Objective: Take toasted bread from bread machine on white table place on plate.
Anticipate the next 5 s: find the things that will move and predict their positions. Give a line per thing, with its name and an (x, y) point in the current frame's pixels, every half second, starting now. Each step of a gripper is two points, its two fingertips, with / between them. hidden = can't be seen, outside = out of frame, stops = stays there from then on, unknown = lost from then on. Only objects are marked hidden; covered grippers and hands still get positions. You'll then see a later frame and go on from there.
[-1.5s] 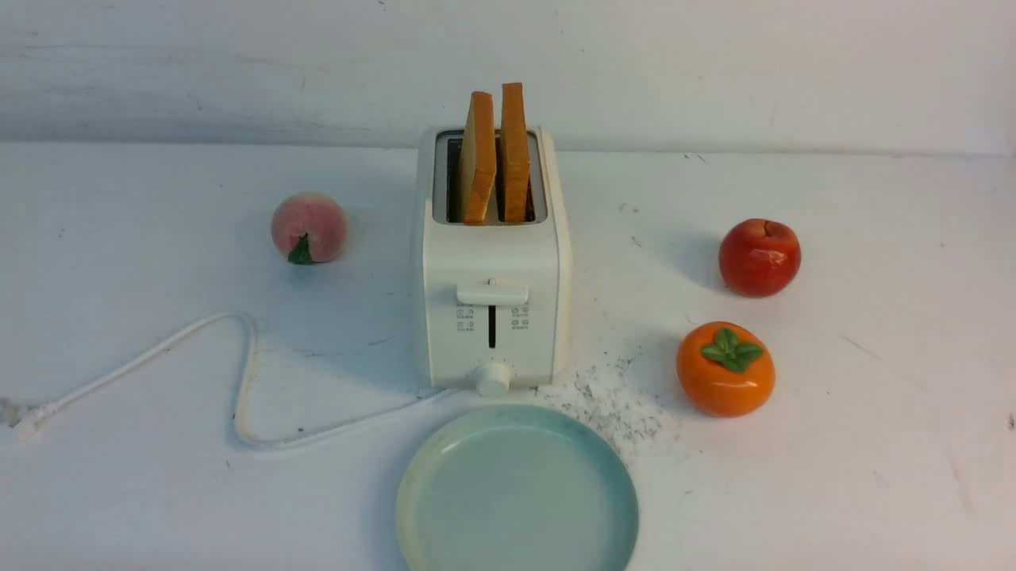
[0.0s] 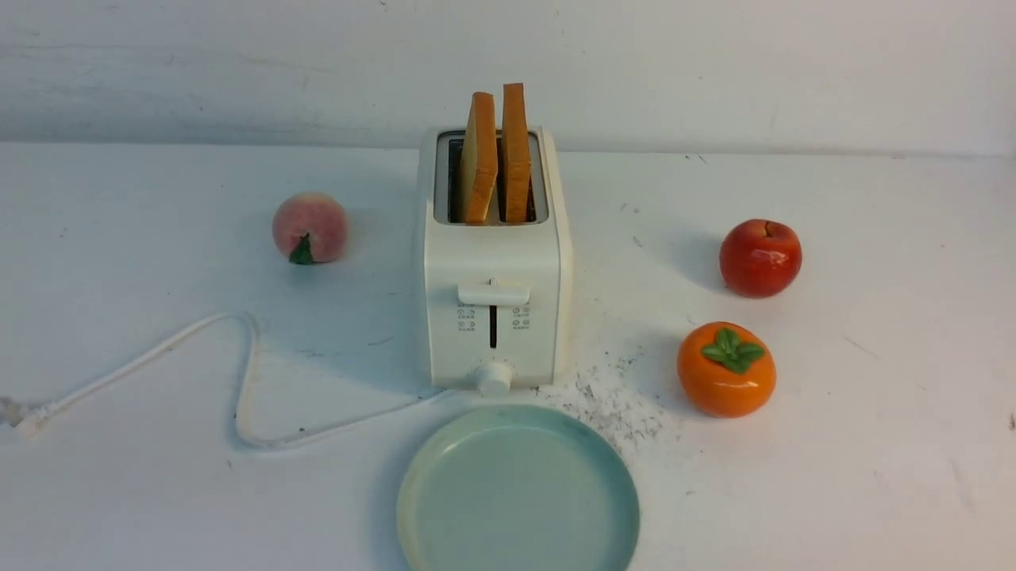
toast slice: (478, 160) (478, 160) (478, 160) (477, 160) (472, 160) (467, 160) (429, 68) (519, 377) (536, 496) (551, 509) (553, 497)
robot's left gripper: outside (192, 405)/(192, 405) (465, 254)/(465, 254) (467, 161)/(478, 161) (451, 161)/(510, 164) (463, 168)/(474, 169) (386, 6)/(403, 7) (458, 322)/(470, 327) (490, 493)/(499, 497) (502, 482)/(511, 488) (512, 449)/(521, 454)
robot's right gripper: outside outside (985, 547)/(987, 547) (990, 523)/(992, 523) (991, 515)/(995, 515) stops

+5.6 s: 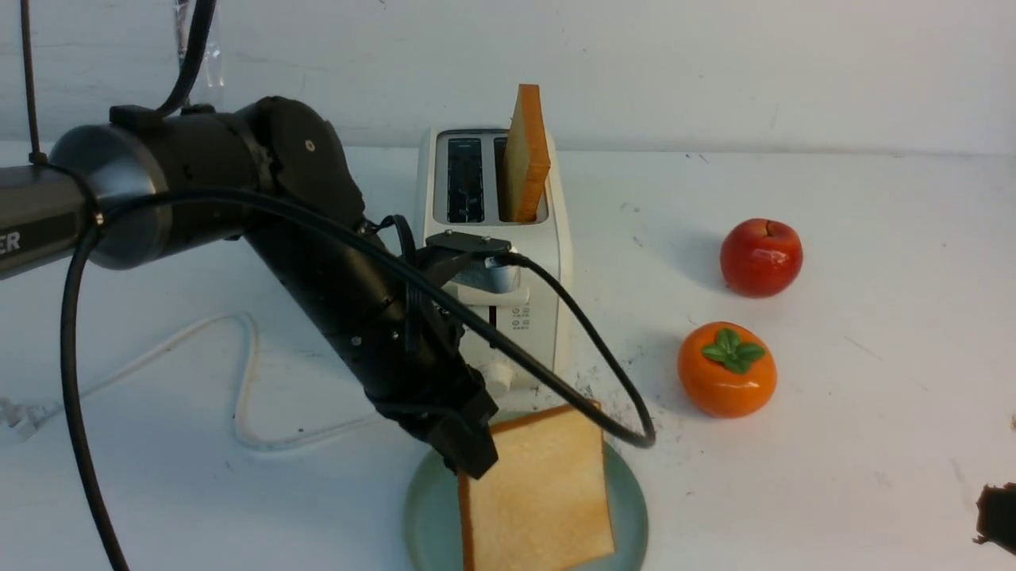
toast slice: (537, 493) (517, 497) (514, 501) (514, 501) (514, 501) (514, 501) (514, 501) (514, 501) (514, 503) (518, 509) (521, 512)
toast slice: (527, 155) (527, 155) (527, 155) (527, 155) (527, 155) (533, 126) (569, 155) (583, 361) (547, 469) (545, 483) (549, 487)
robot's left gripper: (473, 460)/(486, 468) (431, 391)/(473, 420) (378, 238)/(378, 238) (251, 267)/(251, 267) (45, 352)/(46, 352) outside outside outside outside outside outside
robot's right gripper: (985, 512)/(1002, 512) (988, 498)/(1006, 499) (954, 336)/(972, 338) (678, 203)/(701, 203) (534, 142)/(587, 143) (520, 160)/(536, 161) (680, 39)/(693, 35) (637, 368)/(642, 360) (552, 433)/(560, 423) (557, 413)/(580, 391) (662, 270)/(679, 255)

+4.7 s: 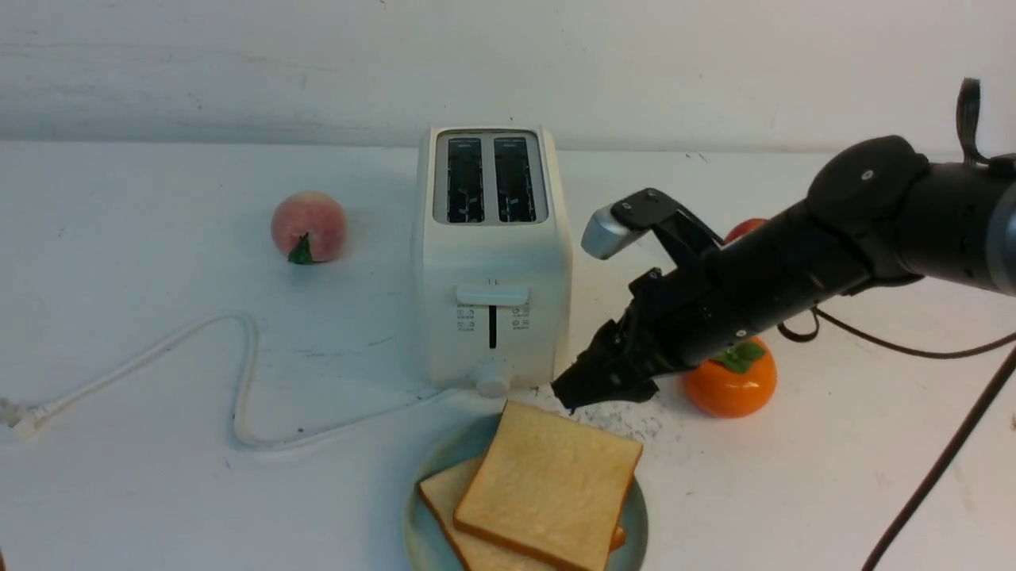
robot's right gripper: (559, 397)/(582, 373) (911, 106)/(912, 106) outside outside outside outside outside outside outside outside outside

